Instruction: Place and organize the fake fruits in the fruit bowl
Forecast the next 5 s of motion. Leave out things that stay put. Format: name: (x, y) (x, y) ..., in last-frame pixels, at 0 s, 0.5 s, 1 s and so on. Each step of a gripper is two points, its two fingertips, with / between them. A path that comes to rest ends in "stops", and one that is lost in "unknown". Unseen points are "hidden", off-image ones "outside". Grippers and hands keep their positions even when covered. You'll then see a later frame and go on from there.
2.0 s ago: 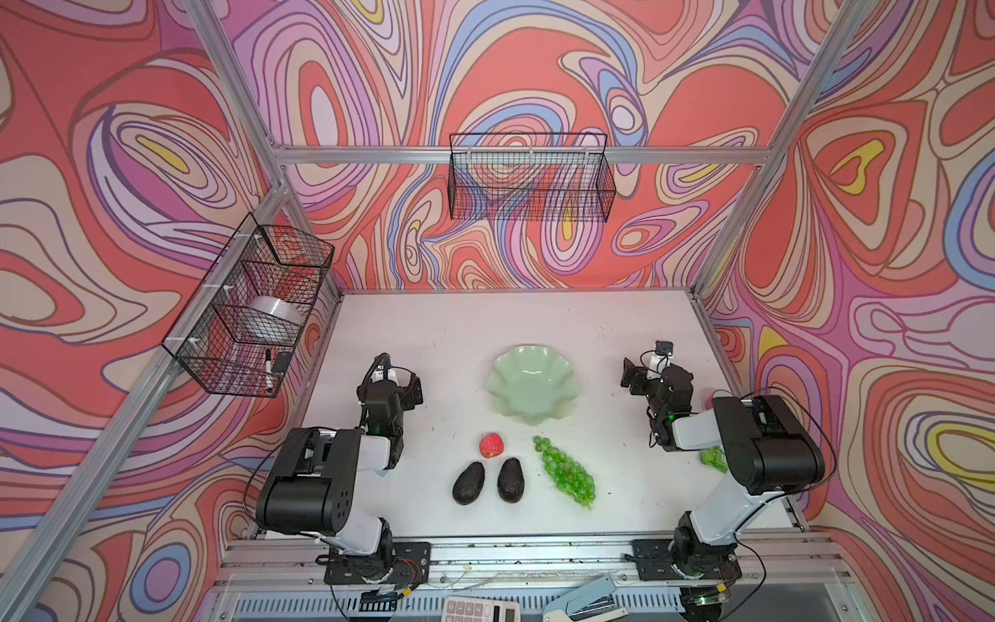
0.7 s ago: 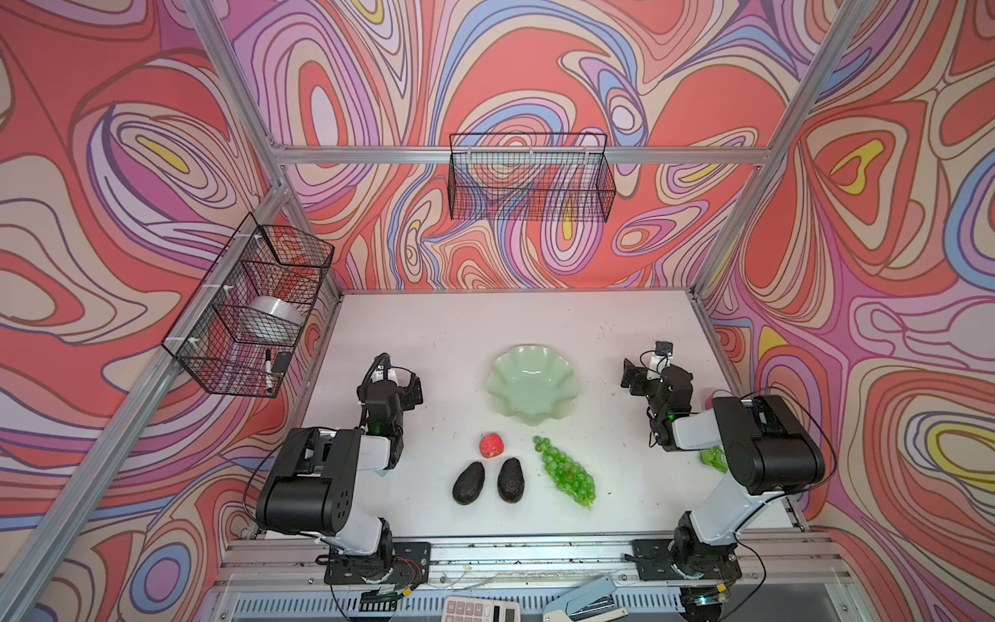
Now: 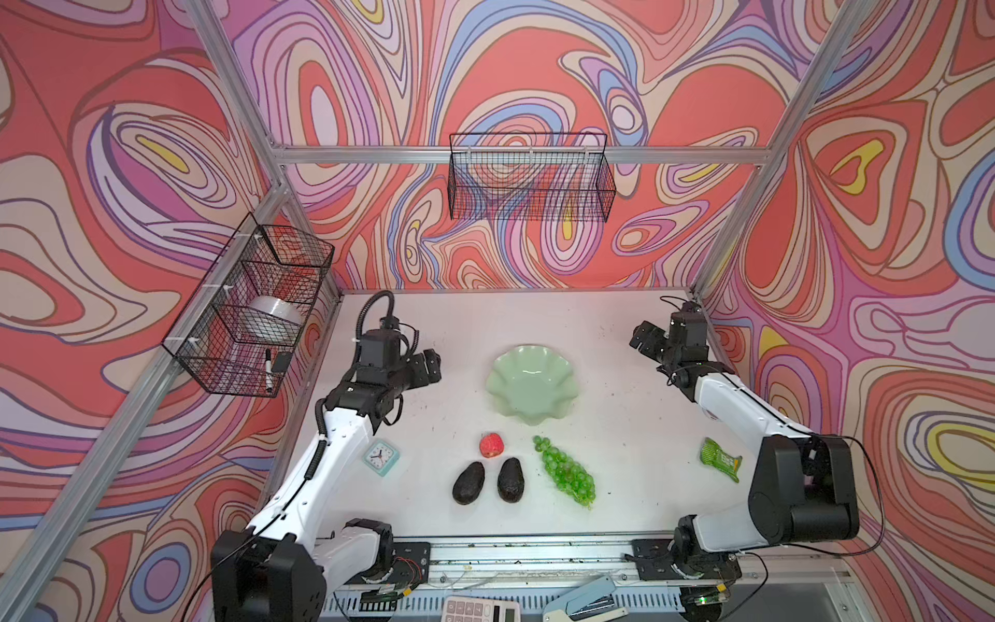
dark avocado: (468, 482) (468, 482) (468, 482) (468, 482) hidden hidden (536, 383) stops
robot's left gripper: (405, 367)/(439, 359) (437, 458)/(474, 462) (449, 477)/(485, 481) (450, 485)/(483, 488) (455, 467)/(477, 470) (507, 389)/(528, 394) (529, 379)/(548, 384) (526, 384)/(544, 388) (523, 383)/(547, 389) (496, 358)/(528, 361) (402, 364)/(441, 350)
robot's right gripper: (635, 329)/(667, 345) (616, 325)/(648, 338) (607, 320)/(640, 331) (607, 319)/(639, 331) (605, 319)/(636, 332) (605, 323)/(637, 335) (619, 320)/(654, 332) (620, 321)/(655, 333) (622, 322)/(657, 334) (611, 327)/(646, 336) (511, 445)/(544, 436)

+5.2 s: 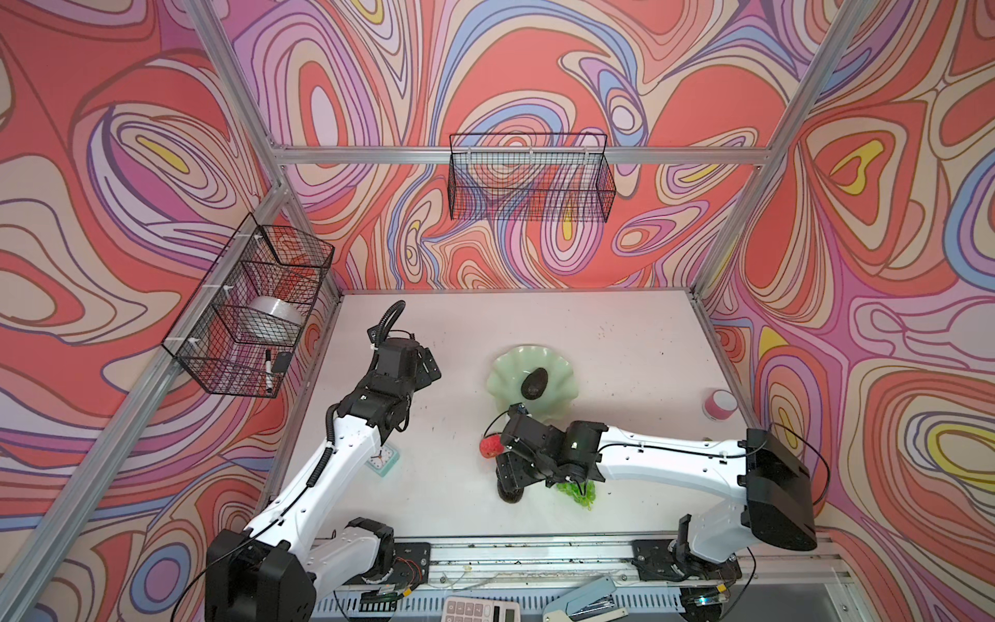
dark avocado: (510, 479) (510, 479) (520, 475) (527, 408) (514, 386) stops
robot's left gripper: (389, 373)/(427, 357) (389, 377)/(427, 360) (388, 378)/(426, 361) (385, 381)/(423, 363) (385, 386)/(423, 368) (384, 387)/(422, 369) (387, 388)/(425, 370) (403, 402)/(436, 384) (448, 436)/(481, 428) (469, 447)/(503, 447) (476, 451)/(504, 451)
robot's right gripper: (498, 473)/(532, 461) (492, 481)/(522, 470) (504, 483)/(526, 474) (521, 401)/(544, 396) (499, 379)/(519, 373) (499, 377)/(519, 372) (499, 383)/(519, 378) (493, 376)/(520, 370) (530, 321)/(567, 321) (552, 334)/(588, 336) (556, 332)/(592, 335)

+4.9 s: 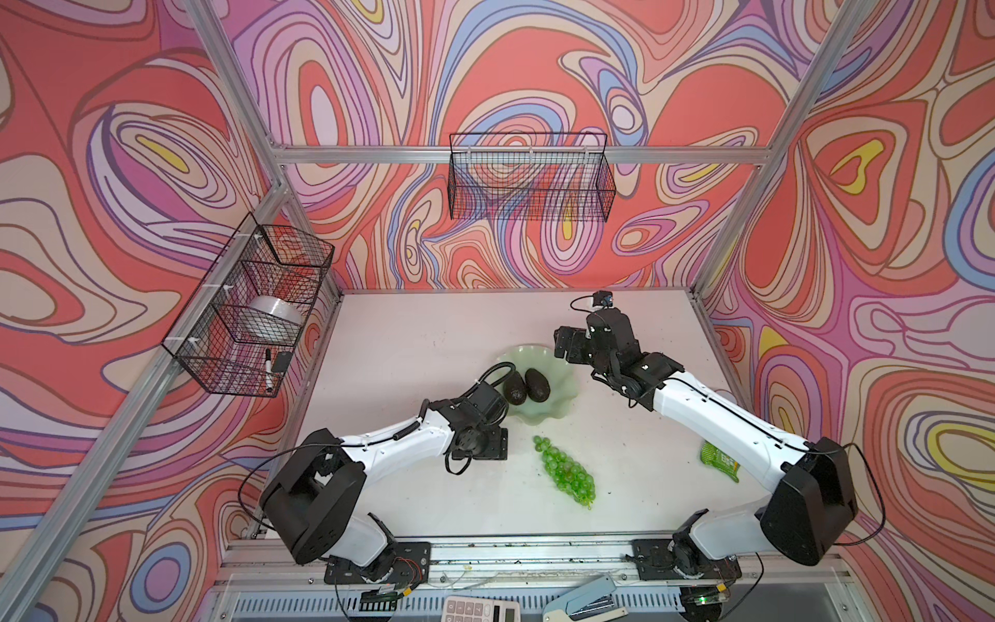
robot's left gripper: (474, 451)/(505, 451) (476, 447)/(494, 448) (498, 386)/(516, 390) (515, 356)/(532, 361) (514, 365)/(530, 369) (515, 365)/(533, 369) (510, 359)/(536, 364) (480, 333)/(514, 334) (439, 337)/(481, 335) (429, 337)/(472, 333) (425, 336)/(468, 331)
robot's right gripper: (556, 333)/(592, 336) (556, 331)/(592, 334) (559, 332)/(594, 336) (585, 326)/(622, 334) (586, 330)/(623, 338) (586, 333)/(623, 341) (583, 351)/(619, 356) (555, 449)/(586, 441) (547, 471)/(577, 460) (552, 475)/(579, 466) (571, 467)/(583, 465)

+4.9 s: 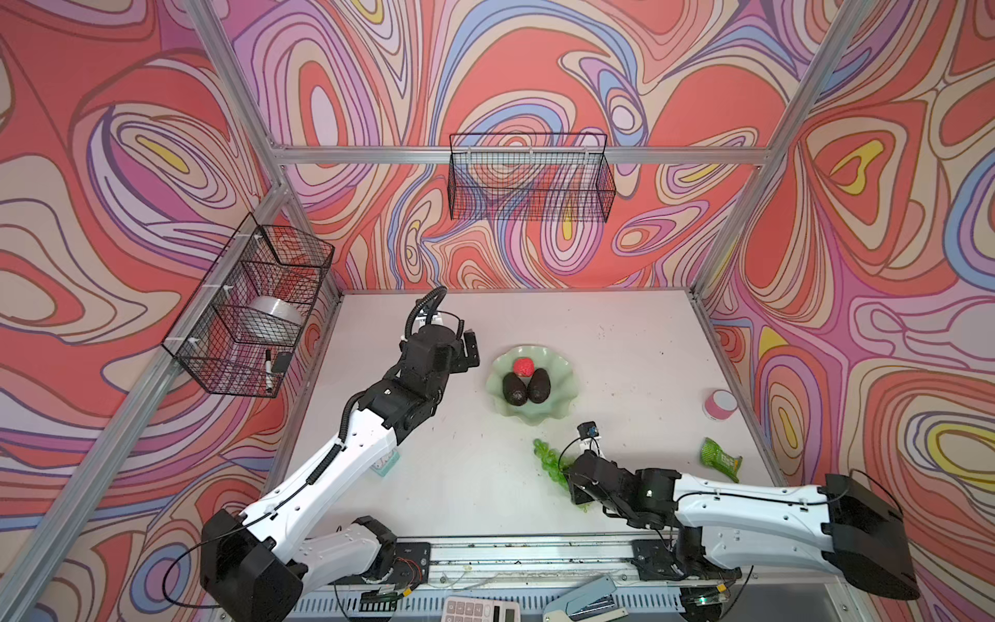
green grape bunch: (564, 473) (571, 473) (572, 473) (572, 473) (572, 474) (579, 469) (587, 440) (581, 411) (560, 396) (547, 391) (546, 392)
robot's left gripper: (427, 336)/(470, 332) (423, 335)/(466, 331) (419, 341)/(462, 336) (416, 340)/(459, 335) (414, 342)/(457, 337) (413, 343)/(457, 337) (411, 342)/(455, 336) (408, 344)/(451, 338) (399, 347)/(443, 340) stops
robot's right gripper: (565, 470)/(578, 467) (602, 425)/(615, 427) (570, 459)/(602, 452) (556, 471)/(586, 460) (556, 474)/(583, 467) (566, 465)/(577, 463) (583, 436)/(593, 436) (579, 378)/(590, 379) (551, 371)/(560, 371) (539, 371)/(558, 374) (534, 371)/(563, 373)

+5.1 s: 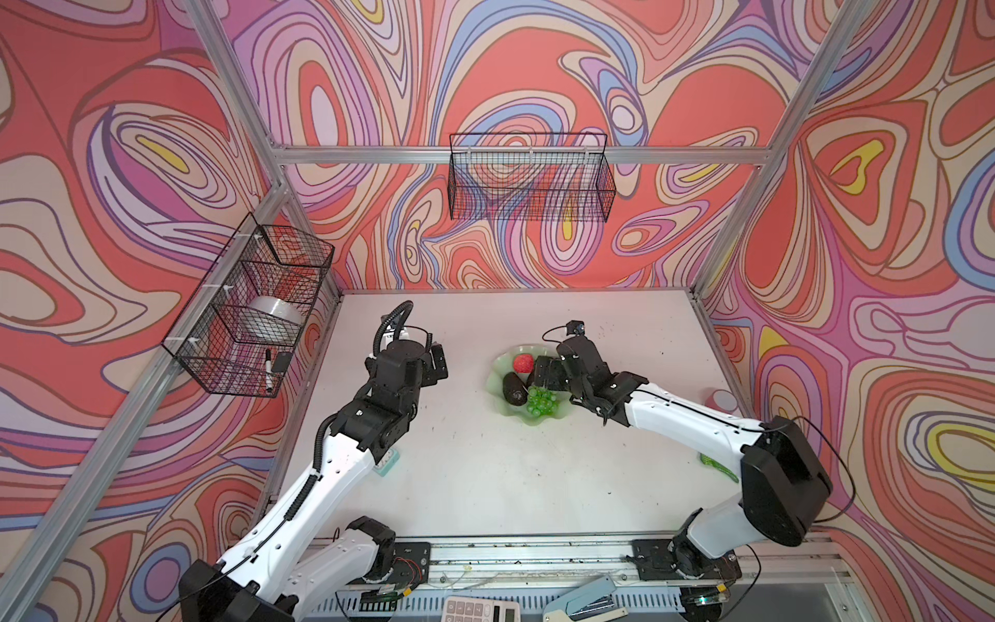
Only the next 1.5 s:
robot's left gripper: (391, 352)/(435, 345) (375, 384)/(417, 379) (368, 392)/(407, 386) (375, 379)/(413, 375)
robot's right gripper: (535, 363)/(569, 365) (628, 351)/(667, 358) (638, 368)/(675, 375) (632, 361)/(668, 366)

